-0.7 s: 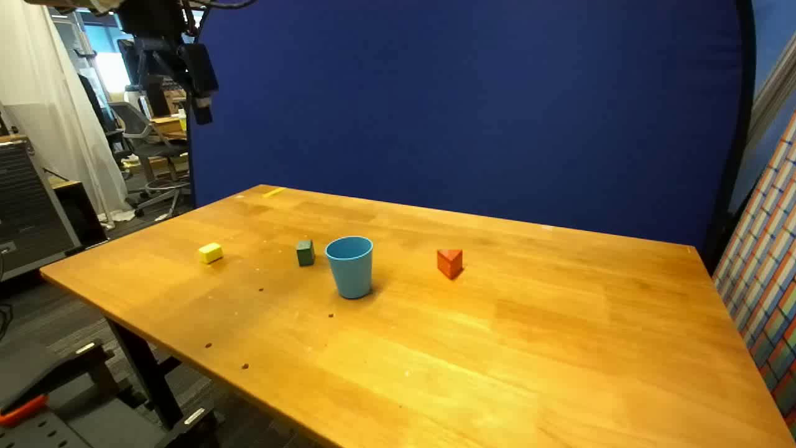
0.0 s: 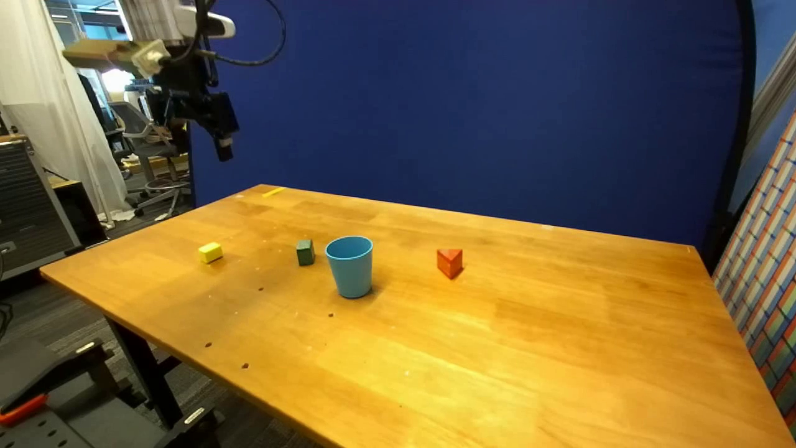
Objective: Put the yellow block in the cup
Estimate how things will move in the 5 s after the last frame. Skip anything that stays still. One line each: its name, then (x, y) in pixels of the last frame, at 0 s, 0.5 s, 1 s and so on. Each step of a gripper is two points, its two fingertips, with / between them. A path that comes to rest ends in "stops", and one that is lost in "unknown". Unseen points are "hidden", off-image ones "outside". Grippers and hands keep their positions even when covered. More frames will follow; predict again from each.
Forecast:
yellow block: (210, 253) (210, 253) (210, 253) (212, 256) (208, 258) (201, 257) (193, 256) (178, 254) (174, 253) stops
gripper: (226, 161)/(188, 155) (240, 227)/(204, 223) (230, 251)/(196, 245) (229, 256)/(213, 253) (229, 265)/(228, 265) (227, 270)/(215, 266) (220, 262)/(198, 254) (195, 253)/(172, 245) (175, 248)/(152, 238) (172, 258)/(147, 247) (180, 266)/(159, 260)

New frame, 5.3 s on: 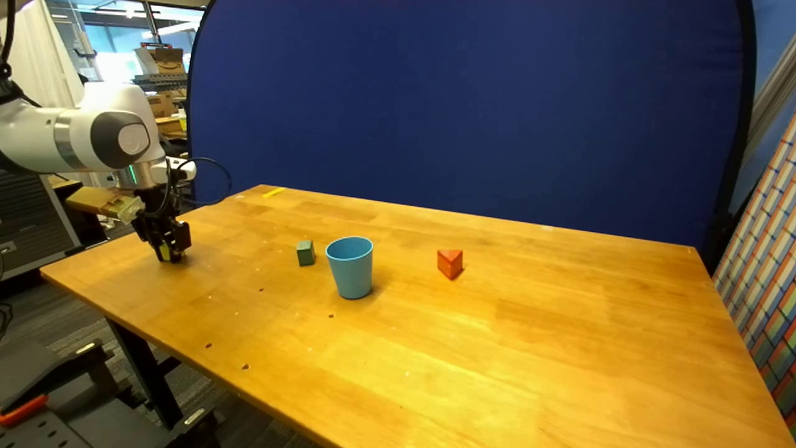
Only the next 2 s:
yellow block: (168, 251) (222, 236) (267, 234) (311, 235) (354, 236)
gripper: (177, 261)/(164, 258) (220, 248)/(210, 246) (306, 209)/(297, 208) (343, 224)/(336, 222) (353, 229)/(345, 226)

